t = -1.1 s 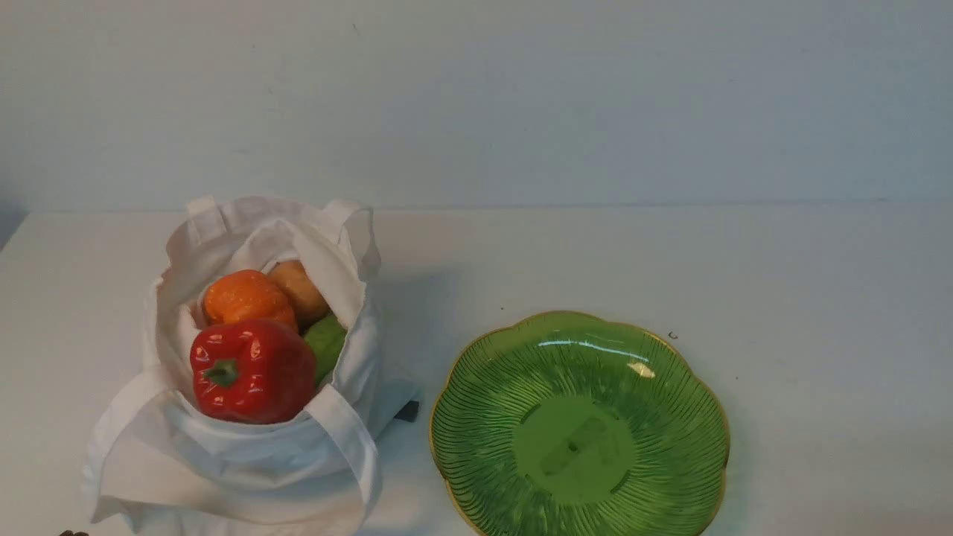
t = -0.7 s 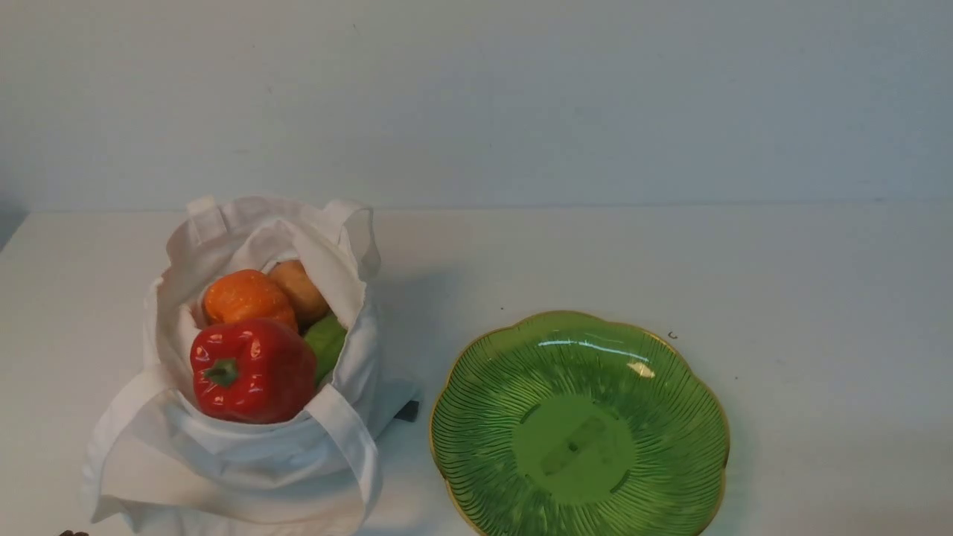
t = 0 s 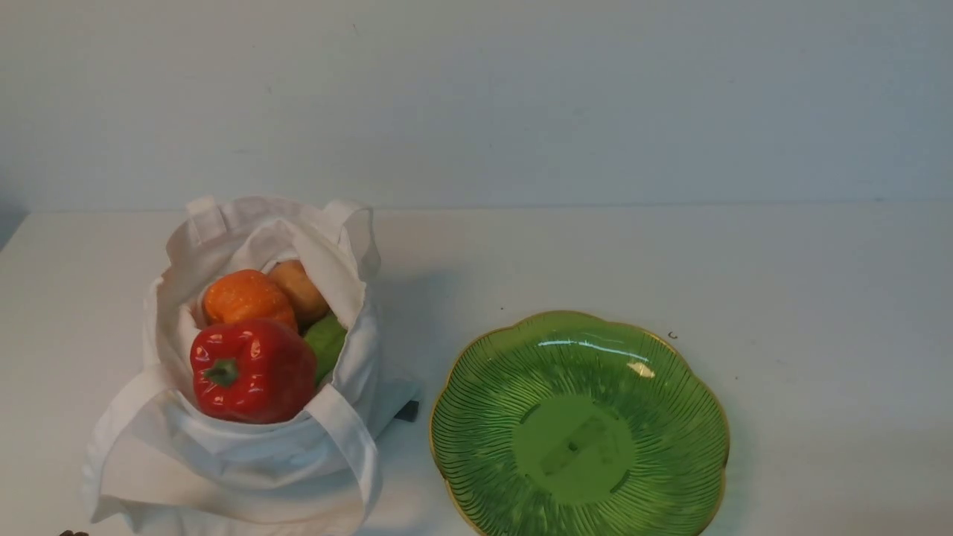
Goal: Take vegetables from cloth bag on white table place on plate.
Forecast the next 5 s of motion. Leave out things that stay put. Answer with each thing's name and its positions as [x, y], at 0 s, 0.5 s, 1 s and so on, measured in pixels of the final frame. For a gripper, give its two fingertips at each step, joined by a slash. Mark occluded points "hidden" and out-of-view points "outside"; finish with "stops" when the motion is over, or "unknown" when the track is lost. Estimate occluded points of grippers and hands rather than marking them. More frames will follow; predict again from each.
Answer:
red bell pepper: [253, 371] [253, 371] [253, 371] [253, 371] [253, 371] [254, 371] [256, 372] [263, 367] [286, 343] [375, 330] [561, 458]
robot's left gripper: outside [69, 520]/[69, 520] outside [8, 272]/[8, 272] [173, 345]/[178, 346] [183, 376]/[229, 385] [202, 369]/[247, 378] [221, 380]/[241, 384] [221, 346]/[224, 347] [325, 351]/[328, 352] [523, 471]/[527, 474]

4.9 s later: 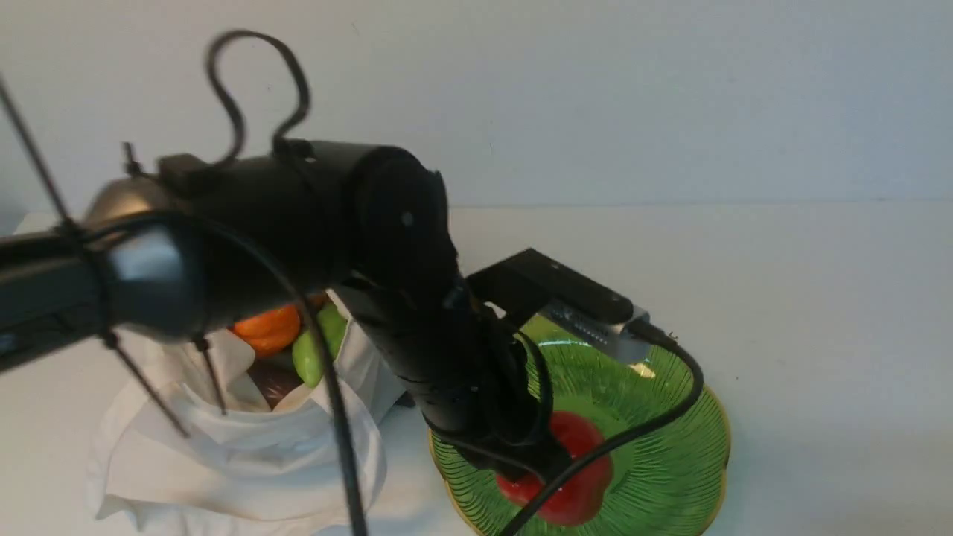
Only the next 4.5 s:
red bell pepper: [555, 467] [600, 398] [591, 404] [587, 408] stops
robot's left gripper: [521, 472]/[524, 474] [510, 359]/[551, 394] [264, 106]/[264, 106] [58, 309]/[58, 309] [57, 415]/[57, 415] [3, 401]/[3, 401] [49, 533]/[49, 533] outside stops

